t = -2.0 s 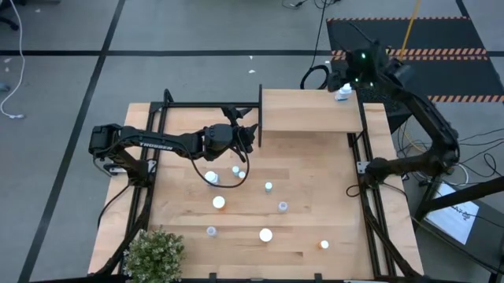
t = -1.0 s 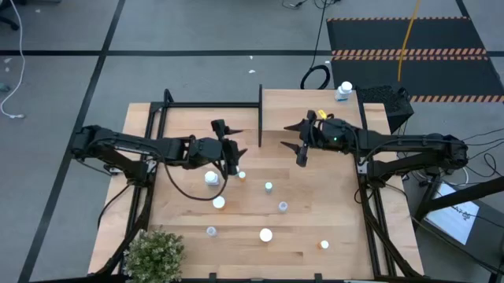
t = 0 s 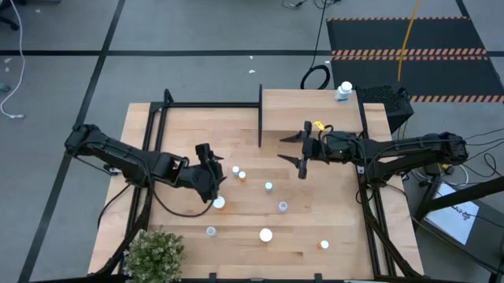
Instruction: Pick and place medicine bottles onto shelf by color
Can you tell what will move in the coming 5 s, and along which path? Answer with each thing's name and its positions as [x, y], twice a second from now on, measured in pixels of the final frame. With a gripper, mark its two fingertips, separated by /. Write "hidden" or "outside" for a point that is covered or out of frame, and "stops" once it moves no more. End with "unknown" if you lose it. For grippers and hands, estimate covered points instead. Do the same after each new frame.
large white medicine bottle: hidden [212, 178] [212, 178] [212, 178] [212, 178] [214, 175] [217, 163] [221, 142] [224, 127] [234, 132] [243, 142]
robot's left gripper: [223, 159]/[226, 176] [216, 161]/[219, 179] [207, 168]/[209, 184] [208, 169]/[210, 185] [211, 168]/[213, 183] [215, 173]/[215, 182] [220, 158]/[222, 168] [222, 130]/[225, 139] [225, 119]/[228, 128] [238, 126]/[240, 134] [247, 136]/[249, 145]
robot's right gripper: [278, 154]/[280, 141] [278, 159]/[279, 146] [278, 159]/[279, 145] [278, 159]/[279, 145] [278, 158]/[279, 145] [278, 158]/[279, 145] [278, 151]/[281, 138] [281, 134]/[288, 125] [261, 142]/[267, 132] [249, 143]/[255, 133] [249, 147]/[254, 134]

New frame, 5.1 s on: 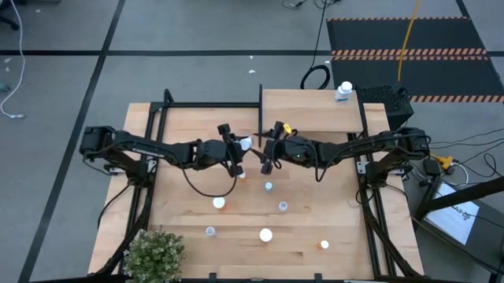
large white medicine bottle: [244, 144] [253, 151] [255, 154] [255, 154] [255, 156] [255, 158] [255, 160] [239, 171] [239, 185] [243, 192] [243, 190]
robot's left gripper: [249, 138]/[252, 148] [257, 146]/[259, 155] [258, 148]/[260, 158] [257, 150]/[258, 159] [259, 155]/[261, 163] [259, 156]/[261, 165] [258, 156]/[258, 165] [237, 158]/[238, 167] [242, 185]/[242, 195] [246, 188]/[246, 197] [246, 184]/[246, 198]
robot's right gripper: [249, 148]/[254, 135] [250, 157]/[253, 142] [252, 158]/[253, 145] [255, 159]/[256, 149] [262, 157]/[263, 146] [266, 160]/[268, 149] [266, 163]/[267, 151] [266, 163]/[267, 151] [262, 163]/[264, 150] [261, 167]/[262, 154] [261, 168]/[263, 155]

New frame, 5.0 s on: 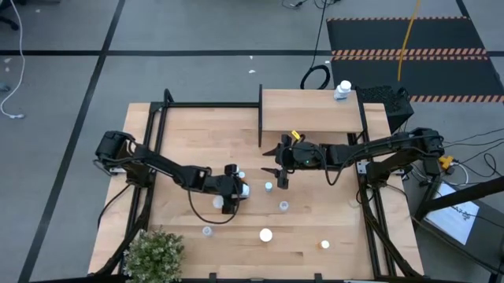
robot's left gripper: [246, 184]/[246, 198] [240, 189]/[240, 200] [241, 189]/[241, 200] [241, 186]/[240, 201] [238, 182]/[234, 194] [240, 182]/[238, 192] [238, 180]/[236, 190] [234, 185]/[234, 188] [237, 189]/[237, 190] [237, 198]/[237, 199] [236, 205]/[236, 207]
robot's right gripper: [261, 168]/[263, 155] [261, 170]/[262, 157] [261, 169]/[263, 157] [261, 169]/[263, 157] [262, 171]/[264, 158] [262, 171]/[264, 158] [262, 170]/[264, 158] [262, 170]/[264, 158] [262, 170]/[264, 158] [262, 170]/[264, 158] [259, 181]/[263, 169]

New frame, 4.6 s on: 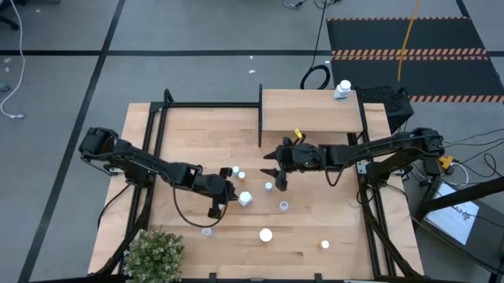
large white medicine bottle: [246, 199] [246, 199] [247, 199] hidden hidden hidden hidden hidden [283, 148] [298, 135] hidden
robot's left gripper: [238, 198]/[237, 199] [238, 204]/[238, 205] [228, 194]/[228, 195] [221, 181]/[222, 182] [223, 173]/[223, 175] [224, 173]/[224, 174] [225, 172]/[225, 173] [225, 172]/[225, 173] [225, 172]/[225, 174] [224, 176]/[224, 178] [224, 178]/[224, 180]
robot's right gripper: [261, 170]/[263, 158] [256, 185]/[261, 173] [241, 200]/[247, 188] [237, 196]/[248, 182] [239, 201]/[250, 187] [239, 202]/[248, 189] [242, 200]/[248, 191] [242, 199]/[248, 189] [265, 164]/[273, 154] [289, 138]/[298, 128] [317, 112]/[330, 105]

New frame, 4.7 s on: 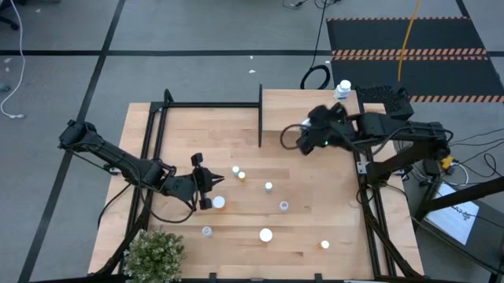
large white medicine bottle: [308, 126] hidden hidden hidden [342, 99] [342, 100] [342, 101] [342, 102] [342, 107] stops
robot's right gripper: [301, 127]/[312, 118] [325, 104]/[338, 98] [335, 97]/[348, 93] [335, 105]/[348, 102] [336, 110]/[348, 108] [336, 111]/[348, 109] [336, 111]/[348, 110] [337, 110]/[350, 108] [337, 109]/[351, 107] [334, 105]/[349, 103] [329, 95]/[344, 91]

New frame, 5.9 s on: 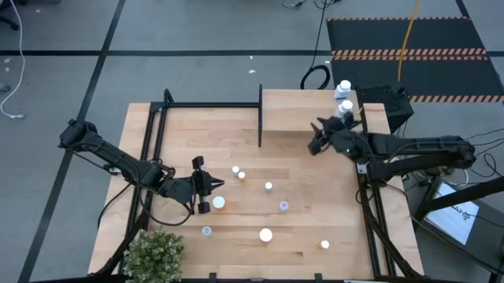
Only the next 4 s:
robot's right gripper: [311, 123]/[317, 119] [312, 134]/[315, 131] [314, 126]/[316, 125] [317, 115]/[317, 115] [321, 111]/[321, 111] [324, 109]/[324, 109] [326, 107]/[326, 107] [329, 105]/[329, 105] [331, 104]/[331, 104]

